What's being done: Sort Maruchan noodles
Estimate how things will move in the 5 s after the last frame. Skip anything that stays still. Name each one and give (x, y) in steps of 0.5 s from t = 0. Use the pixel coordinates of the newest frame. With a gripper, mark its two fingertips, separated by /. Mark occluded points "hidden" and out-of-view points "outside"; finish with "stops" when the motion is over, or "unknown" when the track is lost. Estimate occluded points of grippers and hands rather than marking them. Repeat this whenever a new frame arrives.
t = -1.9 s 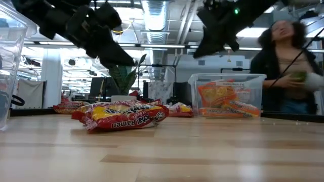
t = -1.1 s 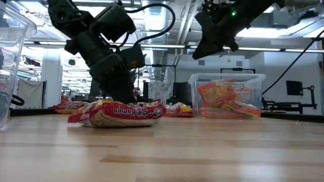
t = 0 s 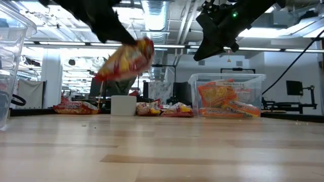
robot's left gripper: (134, 43)/(134, 43) outside outside outside outside (90, 66)/(95, 66) (82, 83)/(87, 83) (81, 89)/(81, 89) (82, 97)/(82, 97) (84, 106)/(84, 106) (75, 107)/(75, 107)

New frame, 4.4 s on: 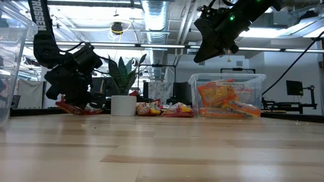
red ramen packet: (78, 108) (77, 109) (76, 109) (75, 110) (75, 110) (75, 110) (75, 110) (79, 107) (103, 104) (134, 113) (134, 113)
robot's left gripper: (83, 105)/(83, 105) (78, 107)/(78, 107) (69, 110)/(69, 110) (92, 77)/(92, 77) (86, 76)/(86, 77) (85, 88)/(74, 92) (84, 100)/(74, 105) (79, 105)/(78, 105) (104, 62)/(104, 62) (97, 20)/(97, 20) (104, 25)/(104, 25)
robot's right gripper: (194, 61)/(196, 61) (194, 61)/(196, 61) (194, 61)/(195, 61) (194, 61)/(195, 61) (194, 61)/(195, 61) (194, 61)/(195, 61) (194, 61)/(195, 61) (194, 61)/(195, 61) (194, 61)/(195, 61) (193, 61)/(195, 62) (159, 72)/(161, 73)

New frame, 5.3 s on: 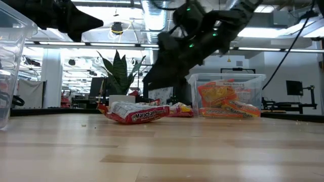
robot's left gripper: (102, 24)/(102, 24) (100, 24)/(100, 24) (100, 25)/(100, 25) (101, 26)/(101, 26) (95, 24)/(95, 24) (93, 22)/(93, 22) (93, 23)/(93, 23) (93, 23)/(93, 23) (93, 25)/(93, 25) stops
robot's right gripper: (143, 80)/(148, 87) (139, 101)/(149, 105) (138, 113)/(148, 115) (146, 117)/(147, 117) (123, 39)/(123, 39) outside outside outside outside/(58, 3) (143, 80)/(149, 77) (164, 96)/(173, 93)

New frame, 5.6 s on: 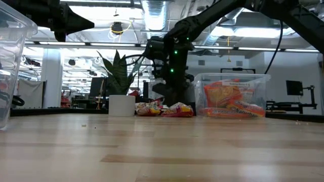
red ramen packet: (178, 110) (180, 111) (181, 111) (175, 108) (137, 91) (70, 17) hidden hidden hidden hidden hidden
robot's right gripper: (169, 108)/(177, 103) (171, 106)/(179, 101) (177, 114)/(183, 109) (174, 103)/(174, 103) (143, 71)/(143, 71) outside outside outside outside (88, 12)/(92, 25) (131, 90)/(139, 88)

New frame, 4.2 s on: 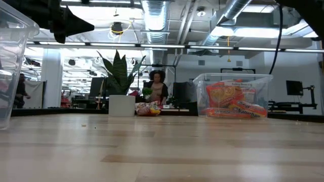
robot's right gripper: outside (113, 57)/(117, 60) (136, 86)/(141, 86) (146, 102)/(146, 102) (148, 105)/(148, 105) (150, 113)/(150, 113) (155, 113)/(155, 113) (150, 93)/(151, 93) (147, 95)/(147, 95) (147, 102)/(148, 102) (150, 115)/(151, 115)

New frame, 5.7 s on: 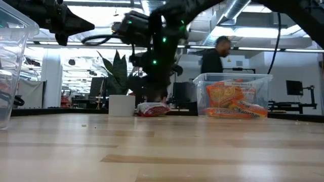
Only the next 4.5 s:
red ramen packet: (153, 109) (153, 109) (153, 110) (145, 111) (126, 115) (118, 116) (118, 116) (114, 114) hidden hidden
robot's left gripper: (93, 27)/(93, 27) (93, 26)/(93, 26) (93, 26)/(93, 26) (93, 27)/(93, 27) (93, 26)/(93, 26) (93, 27)/(93, 27) (93, 27)/(93, 27) (93, 29)/(93, 29) (93, 32)/(93, 32) (92, 37)/(92, 37)
robot's right gripper: (157, 105)/(158, 105) (147, 90)/(147, 90) (148, 104)/(149, 104) (149, 113)/(150, 113) (101, 107)/(101, 107) (116, 49)/(117, 52) (124, 74)/(125, 84) (122, 114)/(122, 115) (142, 110)/(142, 110) outside

